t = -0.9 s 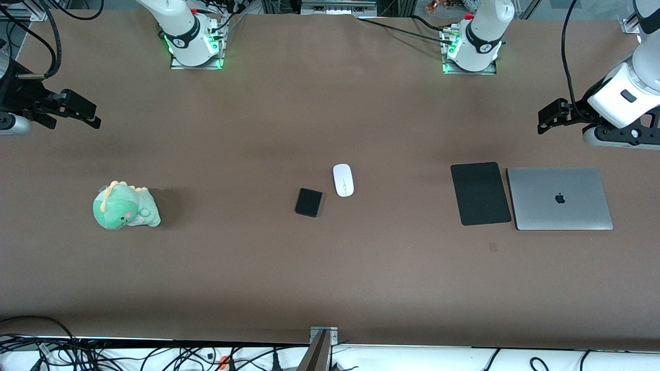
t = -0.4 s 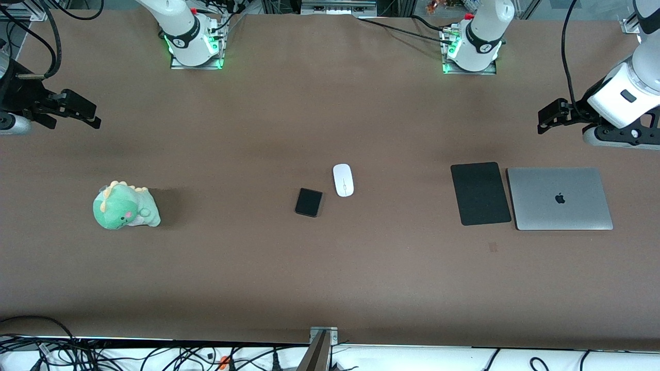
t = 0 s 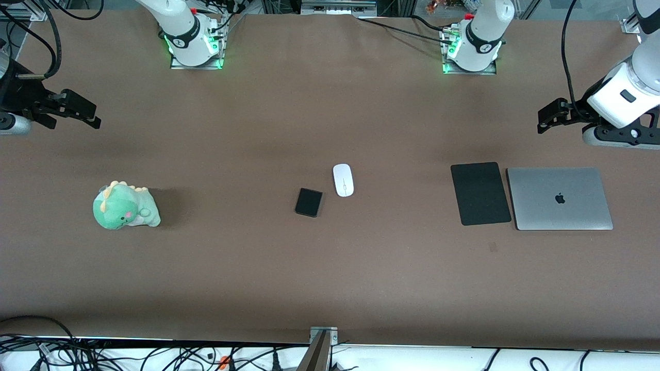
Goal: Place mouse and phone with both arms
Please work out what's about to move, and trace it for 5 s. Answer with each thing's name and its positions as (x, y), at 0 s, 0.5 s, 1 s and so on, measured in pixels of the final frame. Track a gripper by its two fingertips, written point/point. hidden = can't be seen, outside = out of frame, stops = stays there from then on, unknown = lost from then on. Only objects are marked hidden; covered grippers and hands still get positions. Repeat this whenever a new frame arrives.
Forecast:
white computer mouse: (343, 179) (343, 179) (343, 179) hidden hidden hidden (343, 179) hidden hidden (484, 191) (480, 189)
robot's left gripper: (540, 129)/(581, 132) (538, 128)/(578, 132) (485, 148)/(521, 152) (377, 165)/(408, 166) (334, 184)/(360, 184) (325, 177)/(351, 177) (332, 182)/(349, 182) (380, 190)/(399, 188) (472, 201)/(491, 201) (475, 193)/(492, 193) (469, 187)/(488, 188)
robot's right gripper: (56, 125)/(97, 125) (56, 125)/(97, 125) (56, 125)/(97, 125) (56, 125)/(97, 125) (56, 125)/(97, 125) (56, 125)/(97, 125) (56, 125)/(97, 125) (57, 127)/(98, 127) (65, 139)/(104, 139) (100, 136)/(137, 133) (200, 178)/(231, 182)

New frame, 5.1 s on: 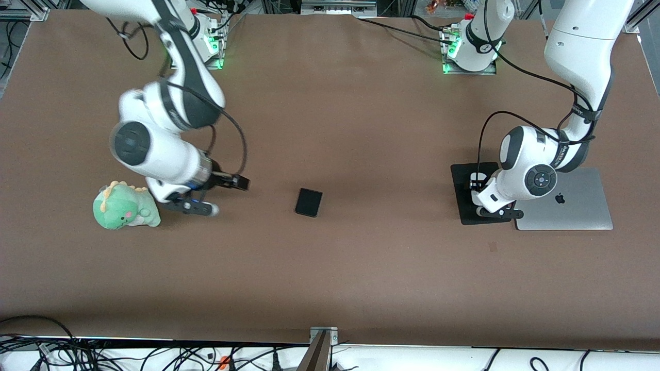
small black phone: (308, 202) (308, 202) (308, 202) (308, 202) (306, 202) (259, 215) (211, 219) (201, 220) (194, 221) stops
robot's left gripper: (468, 186)/(489, 188) (481, 188)/(510, 190) (503, 162)/(539, 167) (528, 108)/(570, 115) (528, 115)/(569, 122) (550, 137)/(594, 142) stops
robot's right gripper: (212, 182)/(242, 187) (281, 197)/(306, 205) (293, 202)/(318, 211) (296, 200)/(320, 209) (296, 202)/(316, 209) (245, 215)/(269, 217) (196, 223)/(221, 221) (178, 222)/(201, 220) (180, 222)/(204, 221) (171, 229)/(200, 228) (141, 219)/(174, 217)

